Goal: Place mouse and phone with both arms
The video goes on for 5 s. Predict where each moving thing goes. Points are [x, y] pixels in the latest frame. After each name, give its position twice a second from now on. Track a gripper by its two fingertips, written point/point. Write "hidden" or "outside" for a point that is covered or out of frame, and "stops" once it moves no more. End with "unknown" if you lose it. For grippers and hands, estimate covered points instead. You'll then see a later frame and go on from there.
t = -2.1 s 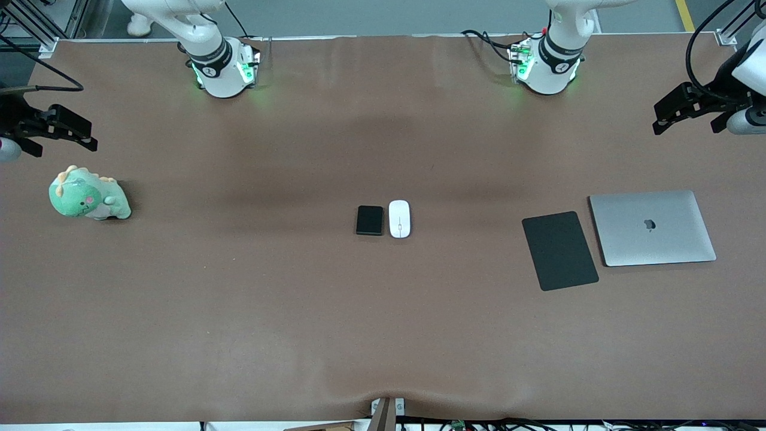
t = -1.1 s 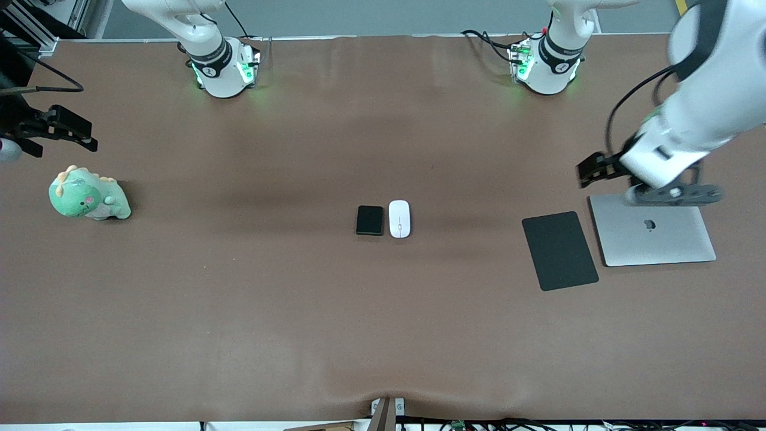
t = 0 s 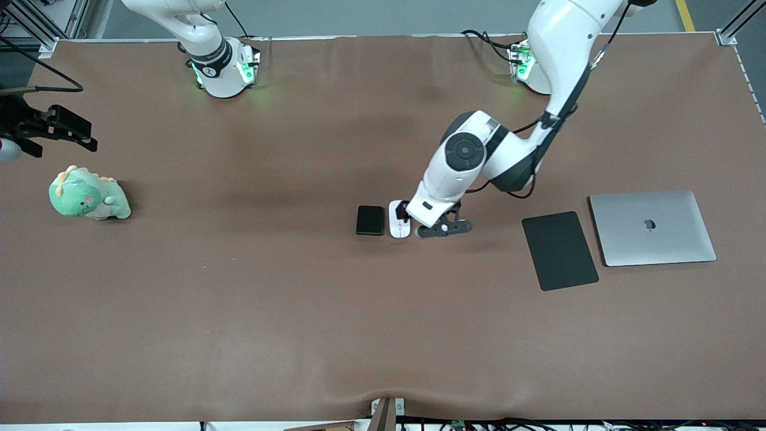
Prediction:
white computer mouse: [400, 219] [400, 219] [400, 219] [400, 219] [402, 220] [424, 236] hidden hidden hidden hidden [561, 259]
robot's left gripper: [405, 219]/[438, 216] [389, 216]/[420, 214] [385, 217]/[415, 215] [387, 218]/[414, 217] [392, 219]/[413, 218] [407, 236]/[427, 234] [460, 251]/[483, 250] [533, 253]/[556, 253] [559, 256]/[580, 255] [551, 259]/[571, 258] [549, 262]/[580, 260]
robot's right gripper: [44, 152]/[95, 147] [44, 152]/[94, 147] [45, 154]/[95, 148] [56, 160]/[105, 154] [85, 176]/[131, 168] [122, 187]/[166, 176] [171, 197]/[213, 189] [239, 200]/[280, 195] [289, 205]/[326, 199] [324, 211]/[359, 207] [344, 213]/[376, 211]

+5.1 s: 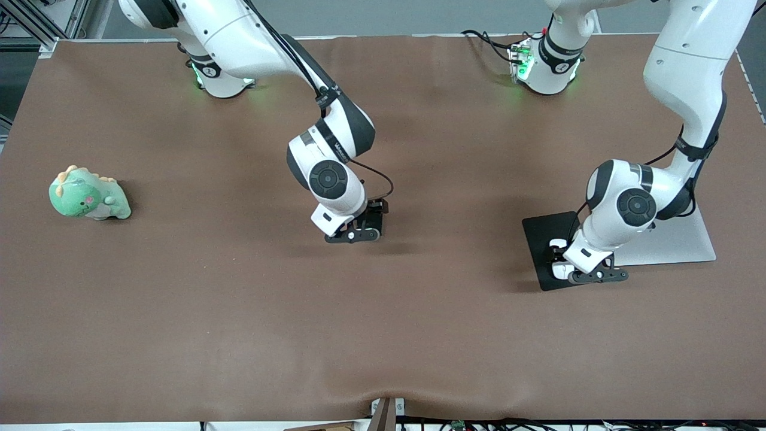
small black phone: [370, 220] [370, 220] [370, 220] [366, 223] [355, 231] [306, 241] [262, 243] [211, 235] [180, 222] [176, 213] [174, 205]
robot's left gripper: [550, 263]/[582, 261] [574, 255]/[613, 253] [607, 239]/[652, 233] [617, 211]/[665, 203] [624, 182]/[676, 175] [640, 158]/[695, 151] [630, 133]/[683, 129] [650, 132]/[704, 128] [659, 131]/[714, 129] stops
robot's right gripper: [346, 214]/[378, 211] [354, 217]/[384, 217] [357, 216]/[387, 216] [357, 218]/[381, 218] [342, 219]/[368, 222] [293, 233]/[320, 238] [249, 236]/[275, 240] [199, 231]/[224, 233] [170, 218]/[194, 218] [160, 207]/[183, 206] [161, 201]/[183, 199]

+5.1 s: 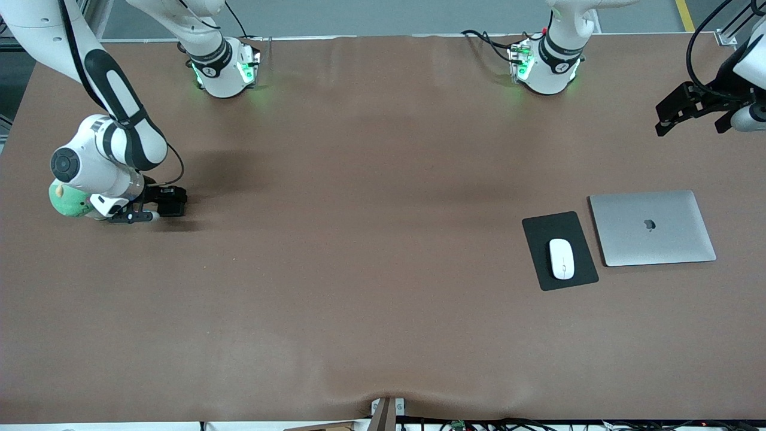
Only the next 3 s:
robot's right gripper: [160, 200]/[183, 198] [147, 201]/[175, 198] [121, 216]/[153, 211] [86, 225]/[123, 217] [43, 211]/[89, 199] [32, 187]/[83, 173] [22, 154]/[75, 141]

